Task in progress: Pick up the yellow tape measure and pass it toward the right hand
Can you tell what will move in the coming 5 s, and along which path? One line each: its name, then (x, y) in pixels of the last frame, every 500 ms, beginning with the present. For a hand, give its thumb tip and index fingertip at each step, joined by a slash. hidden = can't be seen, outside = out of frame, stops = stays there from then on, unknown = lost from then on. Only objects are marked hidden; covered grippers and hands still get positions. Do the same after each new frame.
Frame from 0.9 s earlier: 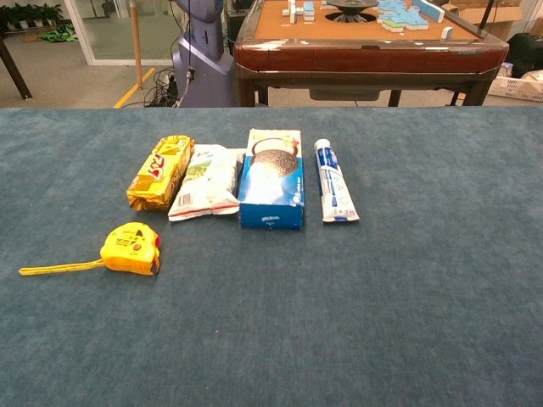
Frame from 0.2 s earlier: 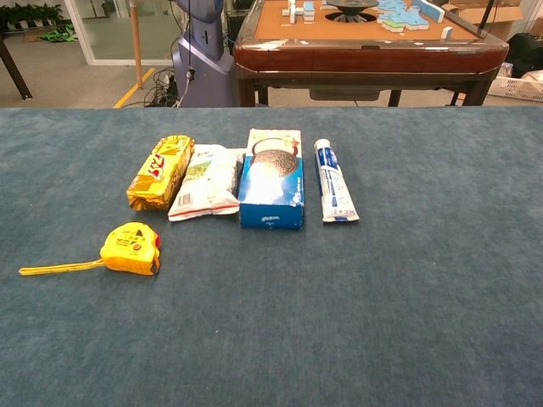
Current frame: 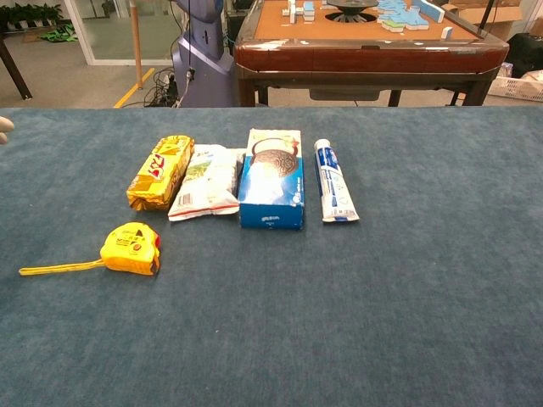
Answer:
yellow tape measure: (132, 248) (132, 248) (132, 248) (132, 248) (132, 248) (135, 242) (140, 207) (151, 157) (168, 130) (182, 127) (189, 130)
left hand: (0, 208)/(14, 126) (62, 240)/(115, 168) (105, 258)/(158, 193) (117, 271)/(164, 214) (122, 272)/(160, 227) (129, 263)/(160, 224) (136, 227)/(160, 188) (147, 175)/(167, 135) (165, 145)/(180, 106) (181, 142)/(193, 103) (188, 145)/(200, 106)
right hand: outside outside outside outside outside outside outside (394, 120)/(362, 26) (325, 119)/(303, 30) (254, 122)/(240, 37) (221, 128)/(210, 45)

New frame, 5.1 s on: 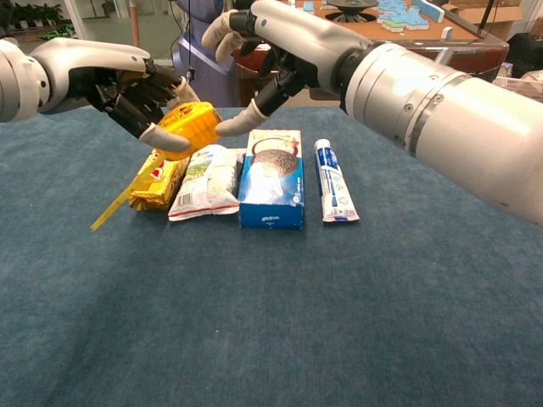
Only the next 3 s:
right hand: (216, 130)/(205, 47) (210, 132)/(201, 49) (211, 135)/(206, 52) (230, 119)/(227, 51) (231, 99)/(236, 73) (233, 86)/(240, 80) (244, 72)/(251, 71)

